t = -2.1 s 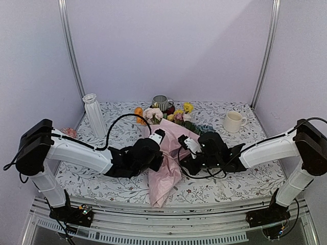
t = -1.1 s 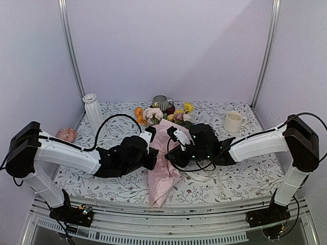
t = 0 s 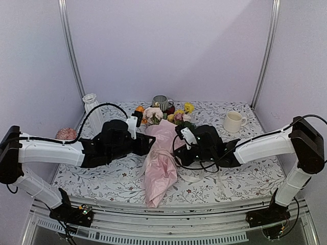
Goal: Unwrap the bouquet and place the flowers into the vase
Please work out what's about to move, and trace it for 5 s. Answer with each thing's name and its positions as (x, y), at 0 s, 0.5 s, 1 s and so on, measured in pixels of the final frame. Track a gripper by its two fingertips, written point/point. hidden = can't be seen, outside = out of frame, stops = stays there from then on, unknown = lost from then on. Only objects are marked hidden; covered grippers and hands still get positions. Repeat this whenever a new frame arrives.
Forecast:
robot's left gripper: (144, 136)/(155, 139) (146, 148)/(156, 152) (146, 154)/(151, 156) (146, 152)/(146, 152) (154, 134)/(161, 137) (146, 139)/(152, 143) (157, 148)/(163, 154) (163, 153)/(165, 155) (161, 147)/(161, 147) (160, 144)/(160, 144) (160, 144)/(160, 144)
robot's right gripper: (174, 153)/(174, 152) (172, 154)/(175, 152) (167, 156)/(170, 154) (169, 157)/(170, 156) (171, 158)/(172, 157) (171, 158)/(173, 157) (170, 156)/(172, 155) (174, 152)/(176, 151) (171, 157)/(173, 155) (164, 156)/(167, 154) (165, 158)/(168, 155)

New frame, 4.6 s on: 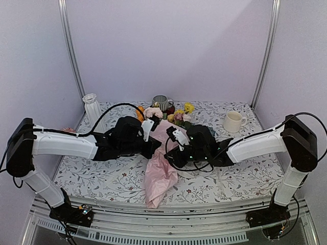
cream ribbon: (171, 166) (171, 166) (171, 166) (171, 166) (171, 165) (175, 163) (177, 163) (177, 163) (178, 163) (178, 163) (181, 161)
robot's left gripper: (160, 143)/(160, 143) (160, 144)/(160, 144) (160, 142)/(160, 142) (159, 142)/(159, 142) (159, 142)/(159, 142) (150, 148)/(150, 148) (145, 148)/(148, 149) (144, 146)/(148, 147) (149, 145)/(150, 146) stops
robot's right gripper: (164, 157)/(168, 155) (164, 158)/(168, 155) (162, 156)/(166, 152) (157, 150)/(163, 145) (163, 152)/(163, 152) (191, 157)/(192, 157) (192, 167)/(198, 163) (163, 157)/(169, 151) (156, 160)/(161, 153) (156, 160)/(162, 153) (174, 147)/(175, 146)

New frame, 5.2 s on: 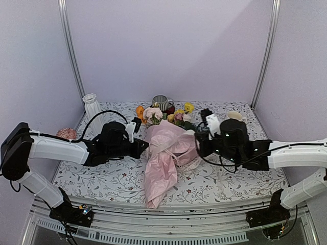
cream ribbon: (183, 158) (190, 164) (189, 164) (185, 164) (181, 163) (180, 163) (182, 164) (183, 164) (171, 160) (153, 154) (131, 154)
robot's left gripper: (147, 144)/(147, 144) (146, 145)/(146, 145) (146, 143)/(146, 143) (142, 140)/(147, 141) (138, 137)/(143, 138) (142, 139)/(146, 141) (161, 148)/(166, 153) (166, 157)/(173, 162) (176, 155)/(176, 155) (147, 127)/(147, 127) (91, 120)/(91, 120)
robot's right gripper: (196, 135)/(196, 134) (233, 144)/(246, 150) (221, 159)/(234, 162) (188, 172)/(196, 169) (178, 177)/(185, 170) (182, 169)/(182, 168) (170, 132)/(170, 132) (168, 136)/(168, 136) (165, 135)/(167, 134) (172, 137)/(182, 133) (182, 155)/(192, 151)

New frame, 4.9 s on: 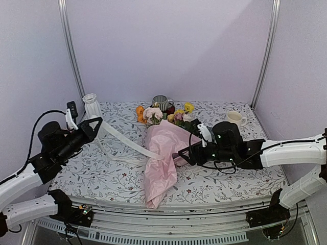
cream ribbon: (133, 152) (126, 160) (119, 167) (115, 171) (115, 171) (115, 171) (117, 171) (149, 167) (179, 164) (184, 165) (184, 165)
robot's left gripper: (102, 119)/(102, 119) (71, 142)/(79, 131) (58, 140)/(70, 124) (86, 129)/(99, 120) (122, 156)/(132, 155) (121, 176)/(134, 169) (122, 176)/(134, 163) (117, 165)/(126, 153) (124, 154)/(134, 144) (120, 141)/(134, 135) (122, 144)/(137, 141)
robot's right gripper: (179, 153)/(189, 148) (192, 158)/(203, 156) (200, 156)/(211, 157) (200, 155)/(210, 156) (207, 157)/(215, 160) (222, 153)/(235, 161) (224, 149)/(236, 155) (234, 152)/(234, 152) (246, 158)/(247, 159) (237, 140)/(251, 149) (213, 141)/(222, 146)

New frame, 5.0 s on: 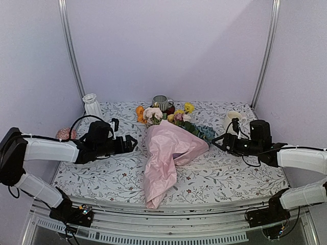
pink and purple wrapping paper: (169, 155) (169, 155) (169, 156) (178, 158) (178, 158) (177, 158) (174, 161) (171, 164) (169, 166) (165, 167) (161, 168)
robot's left gripper: (122, 145)/(137, 142) (141, 154)/(152, 156) (149, 170)/(159, 172) (164, 174)/(174, 177) (156, 169)/(168, 173) (143, 150)/(154, 153) (120, 138)/(132, 138) (107, 134)/(120, 132) (97, 132)/(110, 128) (104, 134)/(113, 133) (130, 149)/(130, 149)
robot's right gripper: (212, 141)/(222, 146) (201, 148)/(210, 154) (197, 147)/(206, 154) (207, 144)/(215, 150) (202, 136)/(212, 139) (188, 133)/(200, 136) (165, 152)/(175, 148) (131, 178)/(138, 166) (130, 178)/(139, 166) (132, 177)/(140, 165) (150, 155)/(167, 149)

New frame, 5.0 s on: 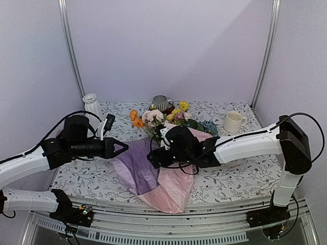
robot's left gripper: (128, 148)/(128, 148) (127, 175)/(127, 175) (125, 178)/(125, 178) (120, 165)/(124, 164) (143, 158)/(147, 159) (157, 165)/(157, 165) (170, 166)/(170, 166) (199, 167)/(199, 167) (202, 176)/(202, 177) (170, 153)/(170, 153) (163, 157)/(163, 157)
robot's right gripper: (148, 156)/(165, 150) (152, 135)/(172, 133) (161, 136)/(177, 135) (165, 140)/(180, 138) (170, 132)/(188, 130) (175, 134)/(194, 132) (181, 131)/(200, 129) (209, 109)/(229, 111) (206, 126)/(226, 125) (196, 134)/(213, 133) (193, 134)/(211, 133)

